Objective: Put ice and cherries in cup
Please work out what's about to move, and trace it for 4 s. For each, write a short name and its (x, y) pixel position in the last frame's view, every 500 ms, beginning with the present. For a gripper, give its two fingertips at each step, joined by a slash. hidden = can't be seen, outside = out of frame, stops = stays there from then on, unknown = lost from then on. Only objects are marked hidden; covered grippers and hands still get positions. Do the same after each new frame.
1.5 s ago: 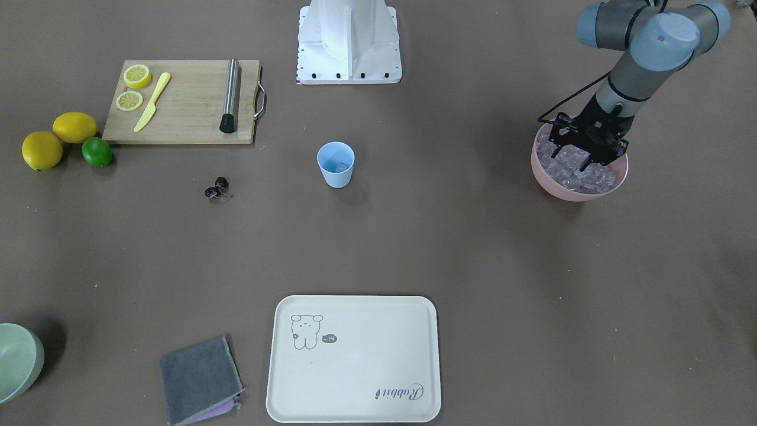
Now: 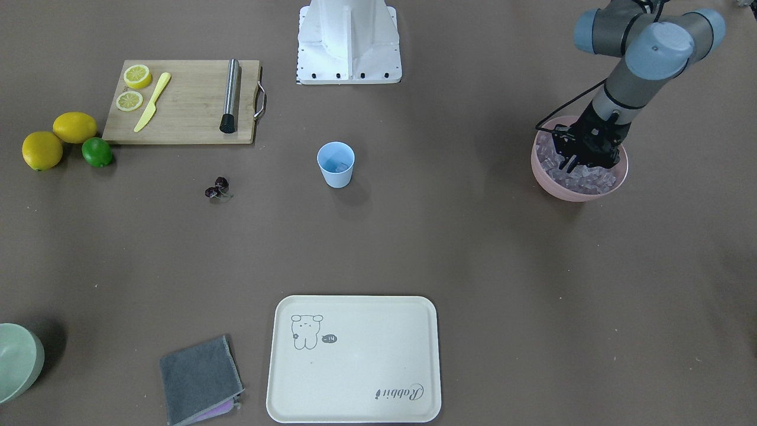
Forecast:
robot's left gripper: (567, 171)/(562, 168) (567, 171)/(562, 168) (569, 171)/(560, 167) (583, 174)/(550, 159) stops

